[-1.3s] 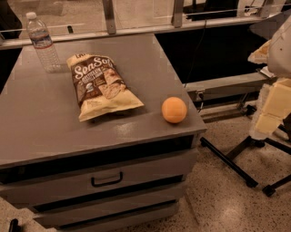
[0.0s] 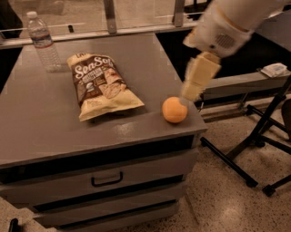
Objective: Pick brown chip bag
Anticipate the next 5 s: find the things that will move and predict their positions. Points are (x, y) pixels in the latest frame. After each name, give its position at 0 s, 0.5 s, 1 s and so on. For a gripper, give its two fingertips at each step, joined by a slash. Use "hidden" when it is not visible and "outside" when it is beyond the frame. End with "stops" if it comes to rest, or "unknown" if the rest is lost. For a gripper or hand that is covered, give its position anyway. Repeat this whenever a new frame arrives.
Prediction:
robot gripper with yellow fingers: (185, 103)/(184, 43) (147, 99)/(149, 42) (109, 95)/(115, 40) (103, 100)/(110, 51) (96, 105)/(106, 63) (92, 108)/(102, 72) (92, 107)/(98, 83) (93, 105)/(97, 92) (93, 105)/(96, 96) stops

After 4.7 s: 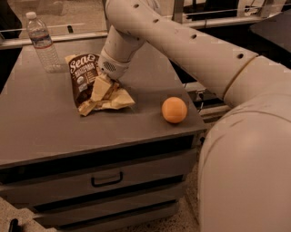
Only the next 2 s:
brown chip bag: (96, 85) (96, 84) (96, 84) (98, 78) (103, 59)
robot gripper with yellow fingers: (93, 103)/(96, 95) (93, 103)/(96, 95) (93, 102)/(96, 95) (95, 96)/(98, 89) (99, 78)/(101, 71)

